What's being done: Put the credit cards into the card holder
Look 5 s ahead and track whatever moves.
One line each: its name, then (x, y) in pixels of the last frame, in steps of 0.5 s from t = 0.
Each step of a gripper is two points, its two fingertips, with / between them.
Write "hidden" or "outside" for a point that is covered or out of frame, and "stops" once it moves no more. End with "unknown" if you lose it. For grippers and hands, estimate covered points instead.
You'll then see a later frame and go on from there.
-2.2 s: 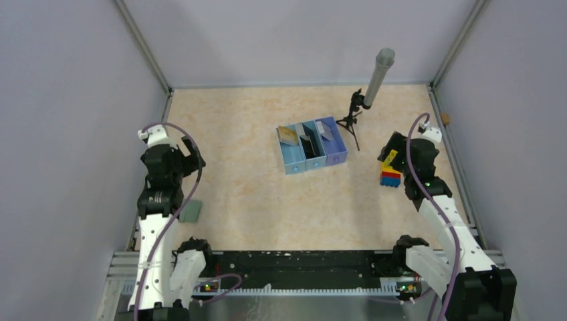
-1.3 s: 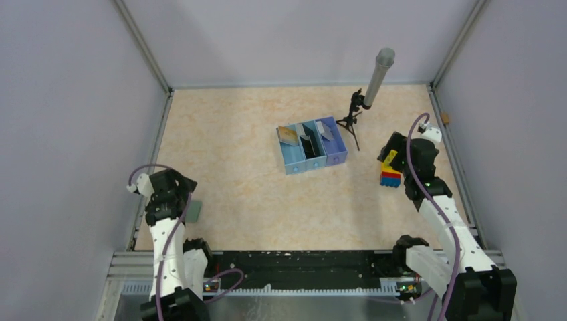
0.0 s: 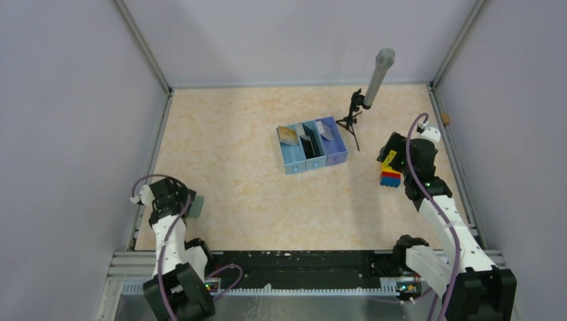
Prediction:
green card holder: (192, 206) (204, 179) (203, 179) (202, 179) (223, 178) (246, 177) (264, 188) (281, 202) (298, 218) stops
robot's left gripper: (182, 217)/(190, 196) (207, 190)/(215, 178) (200, 176)/(218, 161) (180, 176)/(200, 163) (191, 181)/(207, 171) (233, 175)/(242, 173) (254, 182)/(261, 183) (269, 197)/(277, 198) (284, 208)/(293, 212) (279, 209)/(293, 208) (279, 222)/(291, 217)
robot's right gripper: (383, 150)/(407, 159) (382, 150)/(406, 159) (380, 150)/(404, 159) (377, 150)/(400, 159) (376, 150)/(400, 158) (367, 152)/(390, 158) (344, 164)/(363, 163) (325, 174)/(340, 170) (318, 196)/(328, 194) (314, 212)/(322, 210) (308, 213)/(315, 211)

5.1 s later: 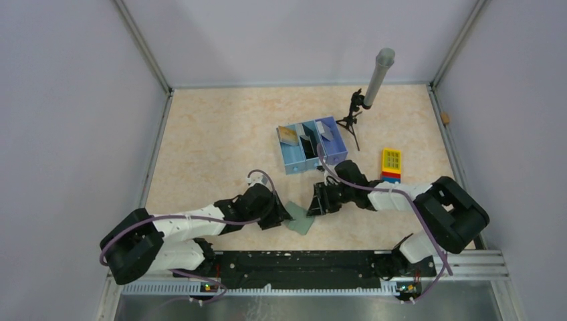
green card holder: (298, 218) (296, 218) (295, 218) (294, 217) (296, 199) (302, 193) (303, 194) (304, 194) (304, 196) stops
robot's left gripper: (281, 222)/(291, 218) (283, 220)/(289, 217) (284, 218)/(286, 217) (282, 218)/(285, 216) (275, 196)/(286, 193) (279, 196)/(292, 194) (290, 199)/(301, 196) (292, 201)/(302, 197) (299, 200)/(301, 200) (300, 200)/(300, 200) (291, 203)/(291, 203)
robot's right gripper: (306, 215)/(313, 213) (303, 220)/(308, 220) (303, 219)/(307, 219) (302, 217)/(303, 217) (304, 201)/(304, 201) (308, 197)/(308, 197) (308, 198)/(308, 198) (308, 198)/(308, 198) (307, 201)/(307, 201) (308, 200)/(308, 200) (317, 201)/(317, 200)

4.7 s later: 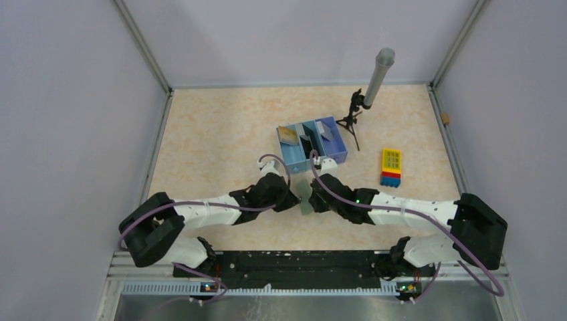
robot's left gripper: (298, 200)/(298, 200) (289, 203)/(293, 202) (295, 199)/(306, 198) (298, 205)/(307, 204) (298, 203)/(306, 202) (301, 202)/(303, 202) (301, 202)/(301, 202) (294, 201)/(294, 201) (284, 201)/(284, 201) (276, 200)/(289, 198) (285, 199)/(306, 198)
robot's right gripper: (311, 200)/(312, 200) (317, 202)/(318, 202) (313, 205)/(313, 205) (314, 205)/(314, 205) (314, 205)/(314, 205) (313, 204)/(313, 204) (313, 204)/(314, 203) (317, 204)/(317, 204) (313, 206)/(329, 201) (305, 206)/(325, 201) (320, 204)/(341, 203)

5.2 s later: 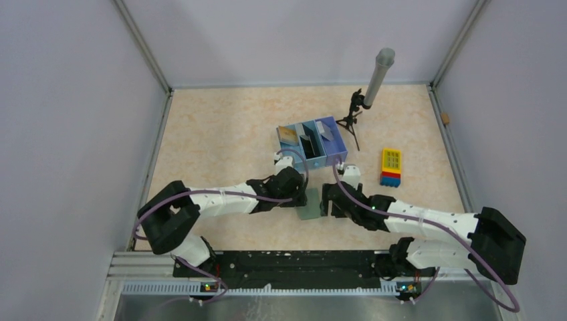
green card holder: (308, 204) (307, 205) (297, 206) (292, 206) stops
robot's left gripper: (288, 199)/(305, 199) (293, 203)/(293, 203) (290, 195)/(290, 195) (279, 197)/(279, 197) (263, 200)/(263, 200) stops
robot's right gripper: (322, 205)/(342, 204) (320, 205)/(339, 204) (306, 208)/(325, 205) (301, 205)/(318, 203) (296, 205)/(306, 204) (296, 206)/(306, 206) (291, 204)/(295, 204) (276, 203)/(280, 202) (270, 206)/(278, 203) (280, 192)/(294, 188) (306, 197)/(314, 196)

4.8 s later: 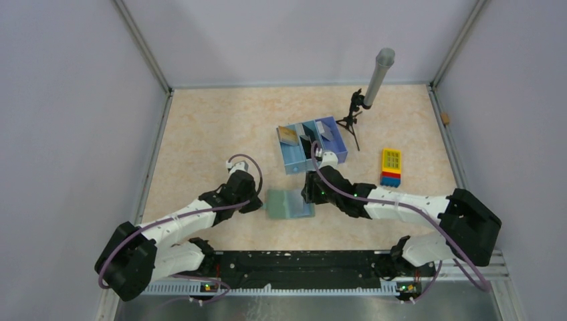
robot's left gripper: (260, 203)/(260, 203) (260, 204)/(260, 204) (257, 202)/(266, 199) (260, 198)/(276, 193) (264, 204)/(274, 201) (270, 203)/(271, 202) (273, 200)/(273, 200) stops
robot's right gripper: (302, 192)/(312, 191) (304, 198)/(310, 197) (290, 204)/(296, 203) (284, 206)/(289, 204) (283, 206)/(288, 204) (289, 190)/(303, 185) (284, 152)/(302, 146) (274, 142)/(291, 135) (271, 140)/(285, 134) (273, 136)/(282, 133) (277, 133)/(281, 131)

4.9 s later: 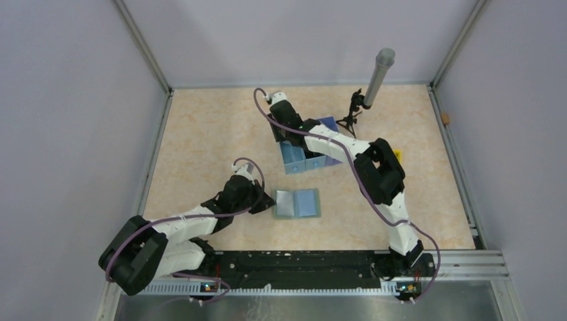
gold credit card: hidden hidden hidden hidden (315, 201) (310, 204) (307, 207) (305, 207) (302, 206) (303, 205) (307, 203)
robot's right gripper: (276, 133)/(281, 131) (277, 129)/(279, 128) (284, 125)/(284, 125) (295, 115)/(295, 115) (312, 173)/(312, 173) (312, 194)/(312, 194) (312, 197)/(312, 197) (312, 196)/(312, 196) (309, 195)/(309, 195) (307, 194)/(307, 194) (312, 191)/(312, 191)

